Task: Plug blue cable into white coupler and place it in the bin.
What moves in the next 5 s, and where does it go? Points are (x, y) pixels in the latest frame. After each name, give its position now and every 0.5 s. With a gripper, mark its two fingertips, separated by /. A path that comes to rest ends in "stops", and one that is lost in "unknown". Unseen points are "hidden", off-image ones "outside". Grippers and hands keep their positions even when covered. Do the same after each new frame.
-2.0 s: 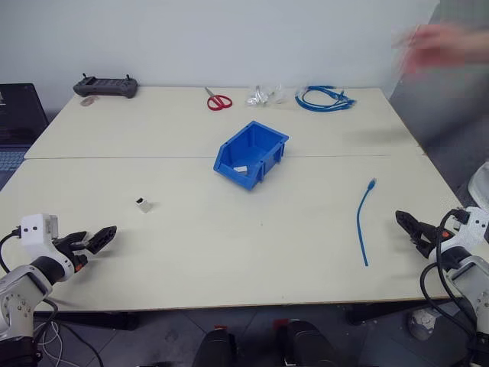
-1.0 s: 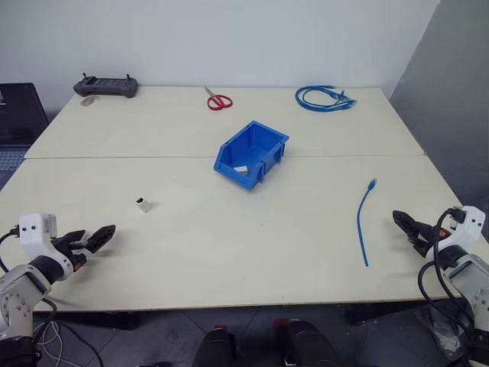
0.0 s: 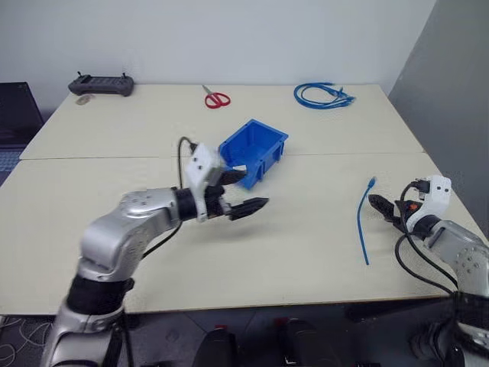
short blue cable: (361, 219) (364, 220) (356, 217) (348, 213) (300, 229) (281, 254) (293, 257) (291, 254) (290, 250) (290, 246) (306, 214)
left gripper: (247, 173)/(269, 200) (270, 185)/(286, 214) (258, 202)/(273, 233) (246, 219)/(261, 251) (205, 258)/(230, 284) (190, 264)/(221, 286) (214, 244)/(233, 275) (231, 248)/(242, 272) (238, 255)/(244, 269) (244, 262)/(246, 267) (270, 233)/(271, 237)
right gripper: (370, 194)/(368, 197) (358, 184)/(356, 189) (344, 192)/(342, 196) (330, 199)/(329, 202) (274, 226)/(274, 229) (256, 258)/(256, 264) (282, 252)/(283, 284) (297, 243)/(293, 272) (307, 246)/(300, 272) (317, 248)/(307, 273) (303, 235)/(298, 248)

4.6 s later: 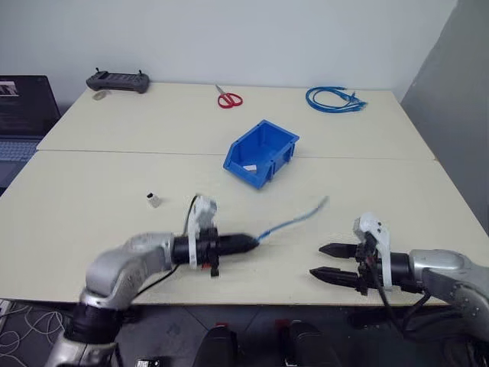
short blue cable: (290, 222) (310, 212) (327, 203) (327, 202) (328, 201) (328, 195) (324, 191) (327, 189) (328, 189) (326, 187) (318, 177)
white coupler: (154, 200) (149, 202) (145, 204) (145, 204) (145, 204) (145, 204) (145, 204) hidden hidden hidden (254, 239)
left gripper: (258, 240)/(258, 244) (273, 232)/(274, 235) (286, 225)/(288, 229) (288, 226)/(289, 229) (279, 225)/(283, 230) (228, 223)/(249, 236) (157, 215)/(193, 215) (138, 207)/(166, 203) (142, 202)/(156, 198) (171, 203)/(183, 203) (259, 236)/(264, 248)
right gripper: (319, 249)/(309, 271) (300, 231)/(295, 242) (284, 218)/(284, 220) (284, 219)/(284, 221) (284, 217)/(284, 219) (284, 212)/(284, 214) (281, 211)/(281, 213) (283, 210)/(283, 213) (284, 211)/(284, 213) (281, 213)/(281, 216) (272, 217)/(270, 222)

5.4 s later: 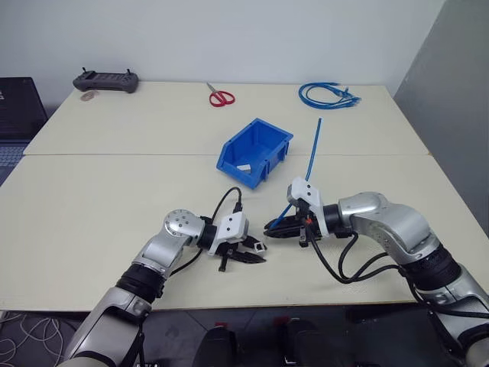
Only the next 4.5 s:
short blue cable: (304, 183) (294, 193) (287, 196) (279, 195) (268, 193) (272, 201) (274, 202) (281, 177) (282, 144) (284, 128)
white coupler: (259, 248) (258, 252) (256, 253) (255, 254) (255, 255) (254, 259) (251, 261) (252, 230) (249, 192) (248, 171)
left gripper: (267, 248)/(267, 261) (265, 250)/(265, 263) (262, 250)/(263, 264) (261, 251)/(262, 265) (261, 252)/(263, 265) (259, 255)/(260, 269) (260, 251)/(263, 279) (242, 223)/(254, 249) (221, 187)/(247, 207) (205, 167)/(238, 181)
right gripper: (264, 227)/(264, 233) (257, 236)/(257, 243) (253, 241)/(253, 248) (251, 242)/(252, 250) (251, 245)/(252, 253) (250, 250)/(251, 258) (250, 250)/(250, 258) (257, 212)/(257, 217) (260, 162)/(260, 167) (266, 132)/(264, 136)

